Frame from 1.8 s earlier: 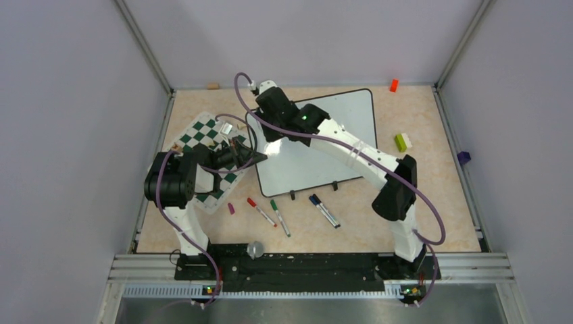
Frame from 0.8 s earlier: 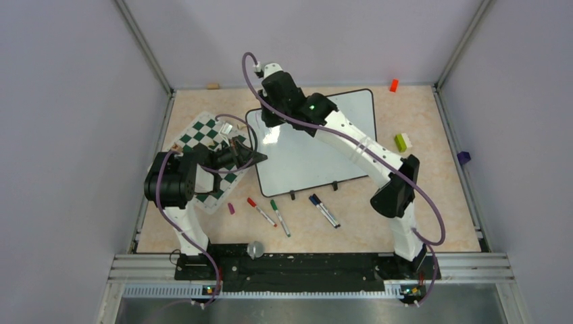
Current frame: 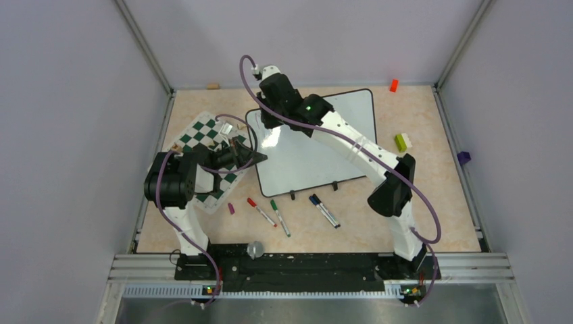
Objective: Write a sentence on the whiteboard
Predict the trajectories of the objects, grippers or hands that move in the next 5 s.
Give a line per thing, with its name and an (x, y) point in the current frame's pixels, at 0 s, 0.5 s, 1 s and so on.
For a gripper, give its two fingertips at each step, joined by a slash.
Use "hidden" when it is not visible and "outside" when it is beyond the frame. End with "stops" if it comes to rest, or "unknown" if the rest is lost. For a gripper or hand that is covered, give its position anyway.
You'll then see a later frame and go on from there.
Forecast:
robot's right gripper: (264, 119)/(265, 118) (266, 119)/(267, 119) (271, 122)/(272, 122) (272, 127)/(273, 127) (270, 131)/(271, 131) (276, 129)/(278, 128) (286, 125)/(287, 125) (277, 123)/(278, 122) (275, 125)/(277, 124) (275, 126)/(276, 125) (277, 121)/(278, 120)

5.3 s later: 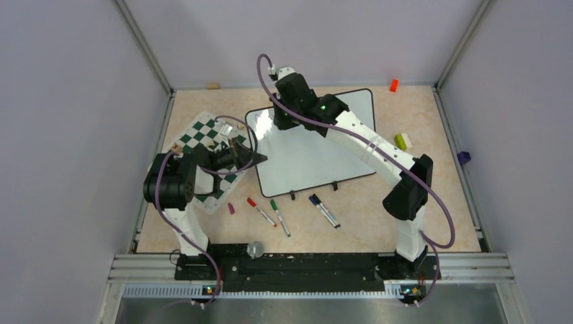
magenta marker: (276, 121) (276, 122) (277, 124) (277, 123) (285, 124) (293, 131) (284, 127) (282, 125) stops
robot's right gripper: (277, 121)/(278, 121) (279, 130)/(281, 129) (279, 128)/(280, 127) (277, 124)/(279, 124) (288, 124)/(289, 123) (294, 132)/(295, 131) (284, 128)/(285, 128) (282, 125)/(283, 125) (284, 125)/(286, 125) (285, 121)/(287, 120) (281, 122)/(283, 121)

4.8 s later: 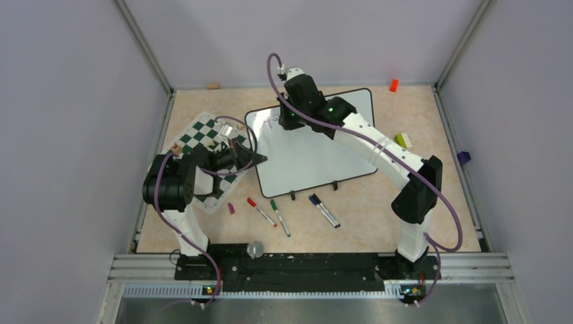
magenta marker: (280, 121) (281, 126) (283, 128) (291, 119) (298, 117) (296, 117) stops
robot's right gripper: (282, 121)/(283, 121) (283, 128)/(284, 128) (285, 129)/(286, 128) (291, 122)/(292, 121) (300, 115)/(301, 114) (296, 117)/(298, 117) stops

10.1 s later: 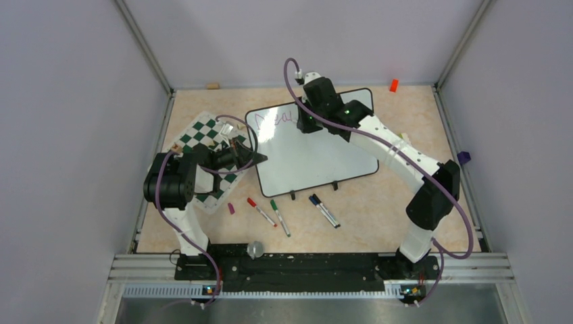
magenta marker: (299, 124) (298, 119) (299, 116) (300, 117) (302, 121) (302, 116) (303, 114) (305, 116) (307, 119) (313, 115) (318, 113)
robot's right gripper: (300, 125)/(302, 124) (298, 119)/(300, 119) (301, 117)/(302, 117) (301, 117)/(303, 117) (304, 123)/(306, 123) (303, 117)/(304, 116) (304, 115)/(306, 115) (306, 118)/(307, 118) (309, 121)/(310, 121) (322, 112)/(324, 112) (325, 112)/(326, 112)

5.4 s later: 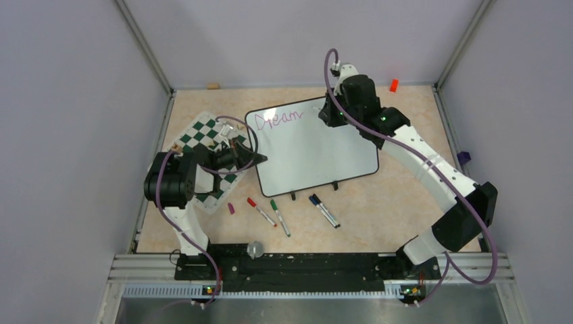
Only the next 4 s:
magenta marker: (322, 112) (316, 115) (313, 113) (310, 112) (309, 111) (309, 112) (309, 114) (309, 114) (312, 109)
robot's right gripper: (322, 114)/(323, 114) (316, 117)/(317, 117) (312, 117)/(314, 117) (309, 112)/(310, 112) stops

